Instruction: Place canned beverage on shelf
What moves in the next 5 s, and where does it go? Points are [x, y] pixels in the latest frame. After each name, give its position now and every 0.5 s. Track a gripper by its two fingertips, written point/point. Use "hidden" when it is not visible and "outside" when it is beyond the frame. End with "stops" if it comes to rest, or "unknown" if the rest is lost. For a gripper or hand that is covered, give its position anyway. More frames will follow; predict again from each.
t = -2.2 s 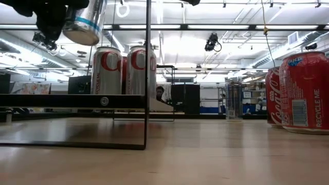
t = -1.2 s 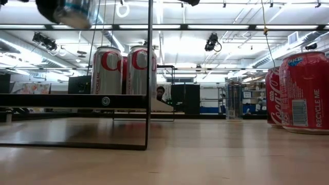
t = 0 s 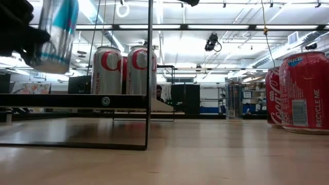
silver and blue slim can: [56, 32] [77, 44] [85, 48] [89, 58] [89, 63] [87, 64] [86, 63] [87, 64] [89, 65] stops
robot's left gripper: [67, 50]/[51, 36] [87, 59]/[74, 49] [96, 64]/[83, 55] [98, 78]/[87, 71] [98, 81]/[87, 73] [96, 85]/[84, 78] [93, 82]/[78, 73] [92, 85]/[80, 78] [89, 80]/[75, 71] [84, 79]/[69, 69] [72, 62]/[66, 54]
robot's right gripper: outside outside outside outside outside outside outside outside outside outside/[173, 1] outside/[173, 2]

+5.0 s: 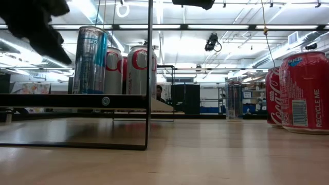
robot's left gripper: [72, 62]/[66, 54] [82, 26]/[78, 17] [102, 19]/[100, 4] [77, 26]/[72, 19] [73, 44]/[69, 43] [80, 46]/[76, 44] [80, 45]/[77, 44] [82, 46]/[80, 45] [85, 46]/[83, 45] stops
robot's right gripper: outside/[173, 2] outside/[176, 9] [180, 8]/[177, 20] [151, 15]/[152, 24] [121, 30]/[129, 28] [116, 28]/[125, 30] [113, 41]/[122, 40] [110, 37]/[121, 35] [105, 44]/[116, 41] [106, 41]/[117, 39] [101, 33]/[113, 34]

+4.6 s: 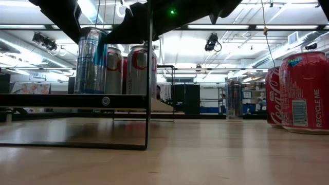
robot's left gripper: [86, 46]/[84, 45] [86, 45]/[84, 45] [84, 46]/[83, 46] [86, 45]/[84, 45] [85, 46]/[83, 46] [85, 45]/[83, 46] [84, 45]/[81, 47] [87, 24]/[85, 18] outside outside outside
robot's right gripper: [105, 40]/[116, 38] [102, 35]/[113, 35] [108, 44]/[120, 39] [104, 37]/[116, 36] [103, 37]/[115, 35] [104, 38]/[115, 37] [105, 41]/[116, 38] [129, 26]/[138, 21] [180, 21]/[185, 24] [217, 34]/[214, 45] [255, 58]/[256, 65]

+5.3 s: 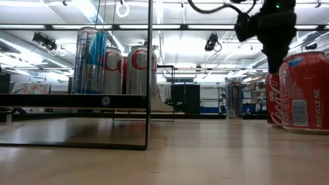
red Coca-Cola can: [284, 97] [284, 97] [253, 83] [193, 69] [203, 79] [214, 88] [223, 94] [232, 99] [234, 99] [234, 99] [231, 99]
robot's right gripper: [271, 74]/[273, 77] [282, 90]/[280, 93] [250, 75]/[250, 79] [193, 62]/[190, 65] [192, 65]/[184, 67] [223, 84]/[208, 85] [240, 91]/[218, 93] [235, 91]/[218, 94] [216, 80]/[216, 82] [222, 74]/[226, 77] [229, 86]/[235, 90]

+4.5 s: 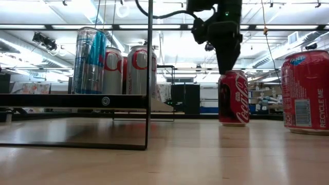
red Coca-Cola can: [234, 99] [231, 99] [228, 99] [226, 99] [226, 99] [227, 99] [221, 100] stops
robot's right gripper: [222, 74]/[226, 77] [229, 86]/[235, 90] [240, 89]/[219, 89] [234, 84]/[216, 82] [221, 83]/[229, 85] [226, 87]/[226, 89] [225, 87]/[204, 84] [210, 84]/[219, 85] [216, 92]/[221, 94] [224, 92]/[207, 90] [214, 88]/[222, 90]

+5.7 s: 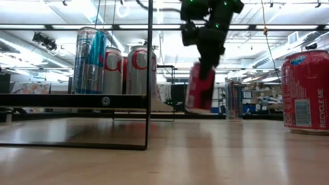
red Coca-Cola can: [200, 88] [185, 83] [170, 79] [158, 76] [157, 78] [157, 79] [156, 79] [156, 79] [154, 79] stops
robot's right gripper: [200, 79]/[201, 83] [184, 56]/[185, 63] [162, 58]/[163, 64] [156, 65]/[156, 71] [154, 63]/[154, 70] [155, 64]/[155, 71] [146, 60]/[146, 65] [152, 39]/[153, 46] [170, 67]/[171, 70] [174, 74]/[174, 76] [202, 70]/[205, 70]

